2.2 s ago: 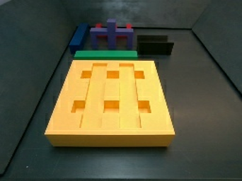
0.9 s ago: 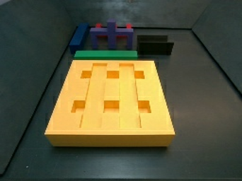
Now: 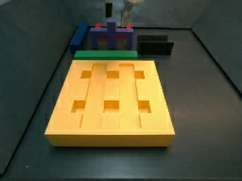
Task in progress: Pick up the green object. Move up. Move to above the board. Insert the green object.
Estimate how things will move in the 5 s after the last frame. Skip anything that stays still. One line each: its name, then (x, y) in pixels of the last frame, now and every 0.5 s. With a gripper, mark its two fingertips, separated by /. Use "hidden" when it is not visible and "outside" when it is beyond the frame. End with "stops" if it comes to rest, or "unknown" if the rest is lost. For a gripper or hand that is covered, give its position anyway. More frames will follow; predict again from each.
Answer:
robot gripper: (109, 17)/(124, 27) (112, 29)/(119, 41) (110, 39)/(110, 51) (104, 49)/(102, 62) (105, 51)/(103, 64) (105, 53)/(104, 66) (104, 54)/(103, 67) (105, 55)/(104, 66) (104, 58)/(104, 64) stops

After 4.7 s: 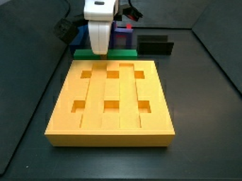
green rectangular bar: (105, 57) (104, 58) (104, 48) (103, 18) hidden hidden hidden hidden hidden hidden (98, 11)
robot gripper: (104, 56)/(104, 62) (103, 57)/(102, 64) (104, 47)/(103, 53) (102, 18)/(101, 23) outside outside outside outside outside outside outside

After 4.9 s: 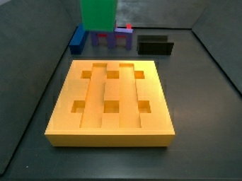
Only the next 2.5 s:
green rectangular bar: (100, 4) (92, 41) (98, 67) (100, 78) (98, 84) (95, 88)
robot gripper: outside (80, 49)/(104, 51) (86, 68)/(110, 68) (90, 78)/(111, 78) (88, 84)/(109, 84) (85, 86)/(106, 87)

